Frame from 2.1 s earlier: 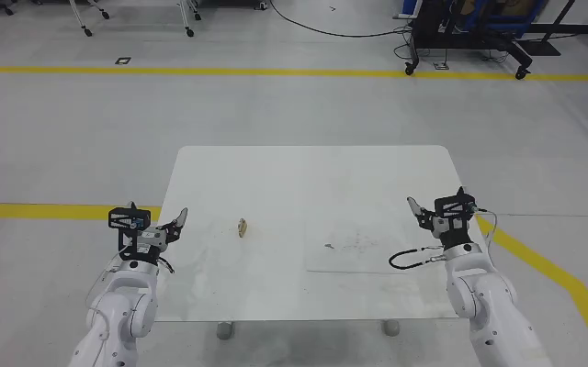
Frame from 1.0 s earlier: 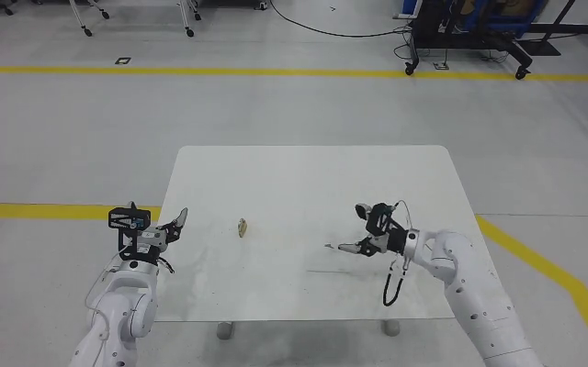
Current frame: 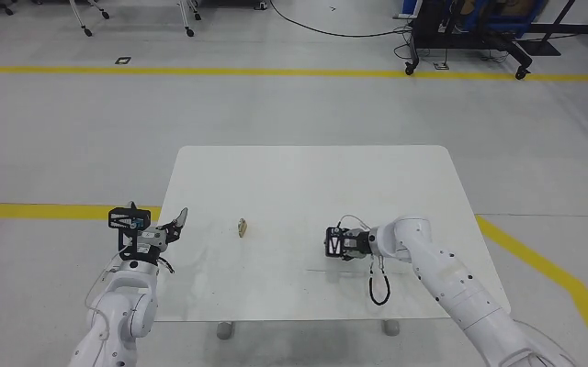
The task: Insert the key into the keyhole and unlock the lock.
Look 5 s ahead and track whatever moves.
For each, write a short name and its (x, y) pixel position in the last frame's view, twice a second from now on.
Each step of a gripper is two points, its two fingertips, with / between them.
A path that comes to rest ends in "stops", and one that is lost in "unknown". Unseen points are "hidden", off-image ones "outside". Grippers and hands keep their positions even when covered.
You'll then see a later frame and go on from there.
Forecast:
small metal key: hidden (333, 230) (331, 232) (329, 234) (327, 236) (330, 233) (330, 227) (328, 217) (327, 208) (324, 200) (315, 195)
robot's left gripper: (133, 204)/(192, 211) (133, 204)/(192, 211) (133, 204)/(192, 211) (153, 197)/(211, 209) (259, 173)/(301, 209) (289, 184)/(322, 220) (281, 182)/(314, 215) (274, 172)/(313, 201) (268, 170)/(303, 186) (285, 172)/(291, 186) (305, 187)/(308, 194)
robot's right gripper: (326, 248)/(326, 246) (326, 238)/(326, 238) (329, 233)/(329, 233) (326, 231)/(326, 231) (326, 235)/(326, 235) (329, 233)/(329, 232) (330, 225)/(330, 225) (326, 224)/(327, 224) (346, 198)/(346, 198) (327, 195)/(327, 195) (320, 191)/(320, 191)

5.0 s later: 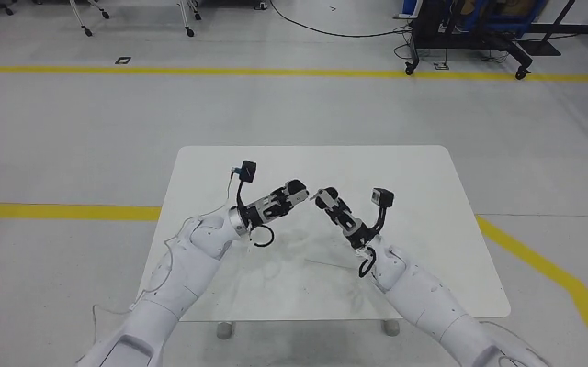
small metal key: (315, 195) (312, 194) (311, 193) (311, 193) (311, 192) (310, 191) (307, 185) (319, 211) (322, 222) (326, 219) (331, 213)
robot's left gripper: (305, 187)/(308, 194) (310, 193)/(311, 196) (308, 191)/(308, 192) (306, 189)/(306, 190) (307, 190)/(309, 194) (306, 191)/(306, 191) (301, 185)/(301, 185) (316, 211)/(316, 211) (320, 220)/(320, 221) (320, 221)/(320, 221) (313, 206)/(319, 220)
robot's right gripper: (320, 191)/(320, 191) (315, 191)/(315, 191) (315, 190)/(315, 190) (314, 192)/(314, 192) (316, 190)/(316, 190) (314, 190)/(314, 190) (321, 199)/(316, 191) (329, 227)/(330, 208) (325, 228)/(324, 220) (323, 225)/(323, 225) (336, 212)/(336, 212)

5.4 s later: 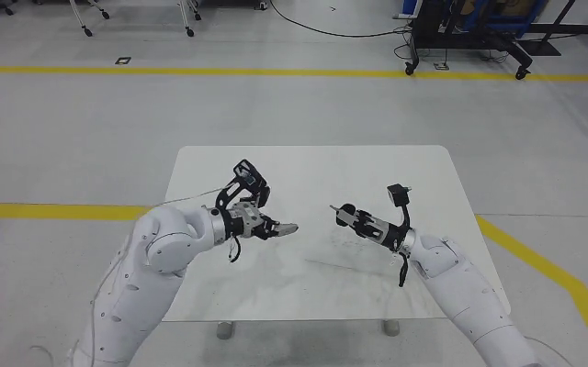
small metal key: (335, 209) (335, 209) (335, 209) (335, 209) (335, 209) (335, 209) (325, 195) (314, 182) (307, 189) (300, 196) (301, 203)
brass padlock: hidden (243, 228) (243, 227) (245, 225) (248, 222) (263, 210) (280, 210) (293, 213) (286, 213) (278, 214) (277, 213)
robot's left gripper: (269, 194)/(299, 233) (220, 218)/(257, 239) (227, 217)/(256, 235) (246, 224)/(247, 225) (248, 219)/(249, 220) (264, 205)/(265, 205) (285, 204)/(285, 205) (293, 209)/(293, 209) (291, 204)/(291, 204) (280, 201)/(280, 201) (280, 206)/(281, 206)
robot's right gripper: (336, 212)/(336, 212) (336, 212)/(336, 212) (336, 212)/(336, 212) (336, 212)/(336, 212) (336, 212)/(336, 212) (336, 212)/(336, 212) (328, 194)/(328, 194) (312, 185)/(312, 185) (301, 195)/(301, 195) (299, 202)/(299, 202) (299, 209)/(299, 209)

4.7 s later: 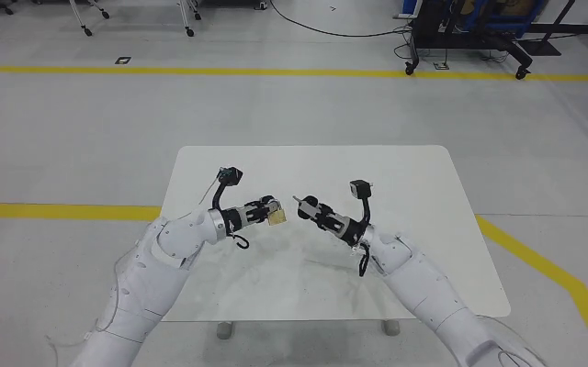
small metal key: (298, 199) (304, 204) (311, 207) (316, 210) (319, 212) (318, 212) (318, 210) (315, 209) stops
brass padlock: (276, 214) (278, 211) (281, 206) (287, 202) (293, 200) (301, 201) stops
robot's left gripper: (279, 204)/(279, 204) (281, 201)/(282, 201) (285, 198)/(285, 198) (294, 195)/(294, 195) (297, 191)/(297, 191) (304, 198)/(304, 198) (307, 200)/(307, 200) (308, 200)/(308, 200) (305, 198)/(306, 197) (307, 199)/(307, 199) (310, 201)/(310, 201)
robot's right gripper: (299, 203)/(299, 203) (299, 212)/(299, 212) (313, 211)/(313, 211) (319, 215)/(319, 214) (319, 214)/(319, 213) (318, 218)/(318, 218) (321, 211)/(321, 211) (317, 209)/(317, 208) (318, 208)/(318, 207) (314, 208)/(314, 207) (312, 209)/(312, 208)

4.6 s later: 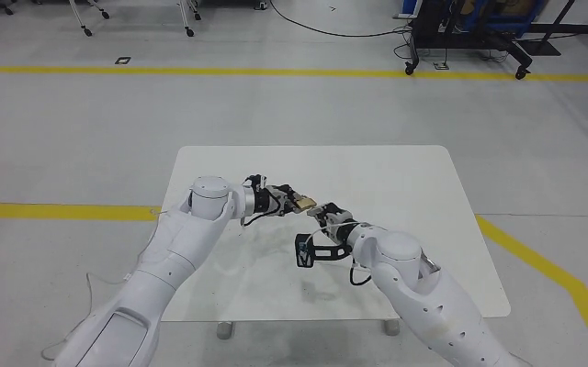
small metal key: (312, 208) (311, 208) (307, 200) (307, 200) (302, 193) (306, 198) (310, 204) (314, 208) (317, 213) (316, 207) (315, 203)
brass padlock: (303, 202) (305, 202) (298, 195) (298, 195) (293, 187) (297, 189) (302, 194) (306, 198) (311, 203) (310, 197) (309, 193)
robot's left gripper: (307, 199)/(307, 199) (309, 200)/(309, 200) (301, 191)/(301, 191) (301, 191)/(301, 191) (296, 183)/(296, 183) (298, 182)/(298, 182) (308, 192)/(308, 191) (312, 192)/(312, 192) (316, 198)/(316, 198) (309, 186)/(309, 185) (311, 187)/(312, 186)
robot's right gripper: (313, 209)/(313, 209) (312, 208)/(312, 207) (317, 230)/(318, 182) (317, 231)/(319, 181) (311, 246)/(325, 191) (311, 232)/(311, 230) (311, 220)/(311, 220) (311, 219)/(311, 219) (318, 216)/(318, 215) (317, 210)/(324, 191) (321, 205)/(328, 191)

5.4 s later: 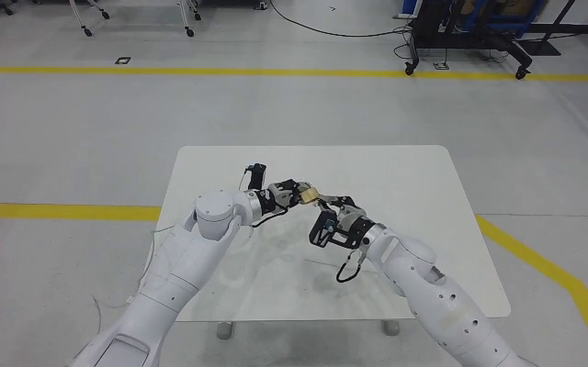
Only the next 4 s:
small metal key: (315, 203) (314, 200) (314, 198) (315, 198) (317, 197) (331, 211) (347, 233) (352, 238) (357, 239)
brass padlock: (308, 193) (307, 191) (306, 189) (307, 188) (308, 187) (322, 200) (342, 221) (348, 228) (352, 228)
robot's left gripper: (312, 187)/(312, 187) (311, 185)/(311, 184) (309, 183)/(309, 183) (310, 183)/(310, 183) (307, 175)/(307, 175) (314, 189)/(314, 189) (348, 219)/(348, 219) (323, 217)/(351, 198) (313, 180)/(339, 159)
robot's right gripper: (318, 200)/(320, 195) (317, 197)/(319, 195) (308, 210)/(315, 195) (310, 201)/(310, 200) (315, 199)/(315, 199) (351, 203)/(393, 167) (354, 204)/(398, 166) stops

